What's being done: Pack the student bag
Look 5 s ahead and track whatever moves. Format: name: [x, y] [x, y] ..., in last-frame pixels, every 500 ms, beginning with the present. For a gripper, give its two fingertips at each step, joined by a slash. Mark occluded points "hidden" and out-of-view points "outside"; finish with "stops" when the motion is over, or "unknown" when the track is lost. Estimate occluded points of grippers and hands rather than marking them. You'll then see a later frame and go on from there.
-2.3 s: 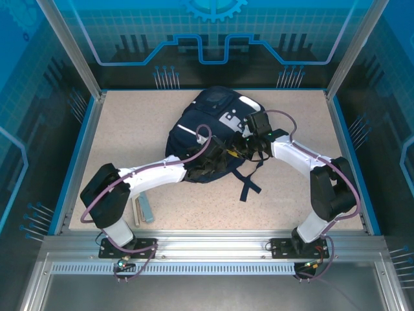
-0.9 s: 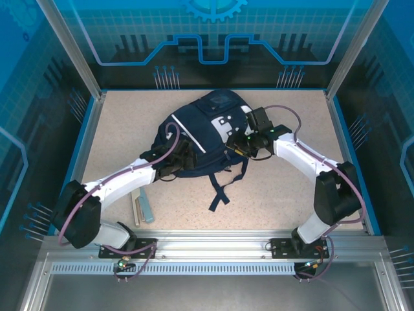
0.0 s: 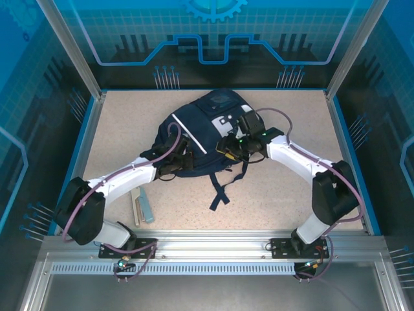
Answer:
navy blue backpack: [204, 134] [215, 137] [221, 140] [222, 140] [224, 141] [226, 141] [230, 143] [234, 145] [237, 146] stops
left gripper: [193, 159]/[192, 163] [208, 164]/[207, 169] [219, 168]/[217, 172] [224, 168]/[222, 172] [229, 168]/[227, 172] [234, 168]/[232, 172] [239, 170]/[237, 174] [243, 172]/[242, 176] [242, 173]/[240, 176] [231, 171]/[229, 175] [222, 163]/[220, 167]
right gripper: [218, 150]/[227, 156] [216, 151]/[227, 161] [232, 156]/[236, 162] [236, 155]/[241, 161] [241, 154]/[245, 159] [245, 152]/[250, 158] [250, 154]/[256, 164] [254, 156]/[263, 169] [257, 158]/[266, 171] [258, 159]/[264, 167] [259, 158]/[264, 165]

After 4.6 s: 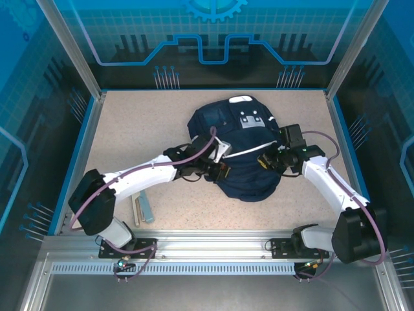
navy blue backpack: [237, 146] [239, 146] [245, 141] [244, 141] [237, 140] stops
light blue and cream stapler: [142, 205] [142, 205] [142, 205] [142, 205] [142, 205] [142, 205] [149, 205] [169, 189] [188, 173] [192, 170] [210, 156]
left gripper: [228, 171]/[226, 175] [221, 161]/[219, 165] [223, 148]/[221, 152] [205, 141]/[204, 145] [172, 157]/[168, 164] [153, 188]/[120, 206] [152, 190]/[134, 199] [170, 173]/[157, 181] [190, 155]/[178, 164] [191, 152]/[180, 163] [198, 142]/[191, 152]
right gripper: [258, 159]/[263, 166] [259, 157]/[265, 165] [260, 153]/[265, 160] [256, 155]/[262, 161] [235, 152]/[247, 162] [231, 146]/[251, 161] [233, 146]/[253, 162] [214, 154]/[233, 166] [196, 161]/[212, 170] [194, 161]/[208, 171] [212, 149]/[219, 160]

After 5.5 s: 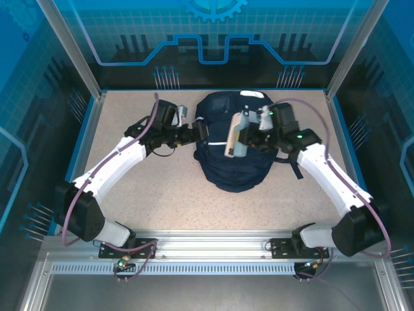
light blue and cream stapler: [237, 135] [276, 139] [278, 143] [277, 144] [276, 146] [271, 149] [260, 149] [248, 141] [245, 137] [245, 138] [240, 135]
left gripper: [207, 129]/[208, 134] [240, 156]/[237, 160] [241, 160]/[237, 163] [240, 156]/[236, 159] [238, 152]/[234, 155] [238, 145]/[234, 148] [239, 139]/[236, 142] stops
right gripper: [242, 130]/[240, 141] [279, 135]/[278, 145] [281, 138]/[279, 148] [280, 139]/[278, 149] [280, 141]/[278, 151] [275, 146]/[277, 157] [264, 147]/[270, 159] [252, 139]/[257, 151] [249, 133]/[254, 147] [250, 135]/[255, 149] [246, 136]/[251, 146]

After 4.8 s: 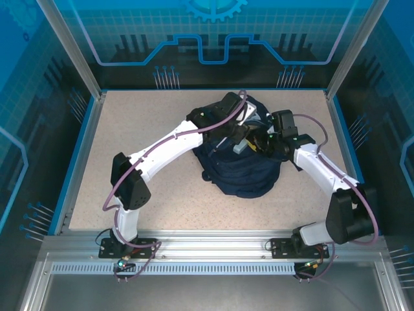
navy blue backpack: [237, 144] [232, 141] [232, 142] [233, 143] [233, 143] [233, 142] [228, 137] stops
left gripper: [243, 137]/[239, 140] [240, 137]/[236, 140] [226, 133]/[224, 138] [212, 130]/[212, 137] [214, 138]/[199, 149] [215, 141]/[204, 148] [211, 141]/[202, 148] stops
right gripper: [247, 136]/[252, 147] [245, 135]/[250, 144] [249, 142]/[256, 150] [254, 148]/[261, 156] [232, 151]/[240, 157] [232, 148]/[238, 153] [229, 139]/[234, 144] [224, 160]/[229, 164] [218, 168]/[225, 171] stops

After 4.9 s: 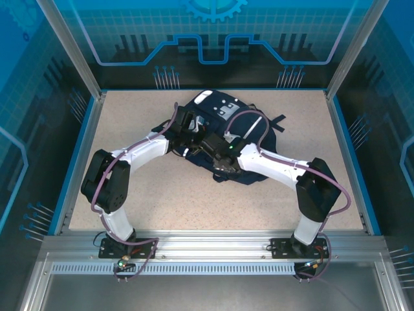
navy blue backpack: [228, 137] [228, 137] [225, 137] [214, 135] [207, 133] [207, 133] [202, 137] [197, 139] stops
left gripper: [212, 144]/[204, 150] [211, 143]/[203, 149] [209, 141]/[201, 147] [195, 141]/[186, 150] [188, 141]/[179, 151] [189, 142]/[181, 150] [179, 139]/[167, 152] [172, 141]/[161, 157] [172, 146]/[164, 158] [173, 148]/[166, 157] [176, 142]/[162, 156]
right gripper: [217, 167]/[224, 170] [219, 168]/[224, 171] [227, 165]/[232, 167] [208, 158]/[211, 162] [196, 155]/[200, 159] [212, 153]/[216, 156] [206, 155]/[209, 159] [186, 158]/[189, 162] [191, 160]/[195, 165] [211, 156]/[214, 160] [217, 144]/[220, 149]

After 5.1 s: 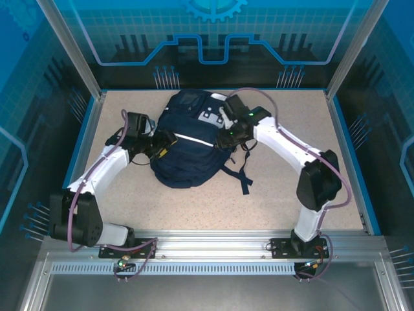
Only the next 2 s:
left gripper: [177, 140]/[160, 156] [146, 128]/[137, 139] [145, 153]/[109, 163] [153, 146]/[120, 154] [152, 144]/[121, 153]
right gripper: [217, 142]/[221, 146] [261, 122]/[261, 129] [276, 144]/[317, 147] [274, 146]/[305, 150] [270, 146]/[301, 150]

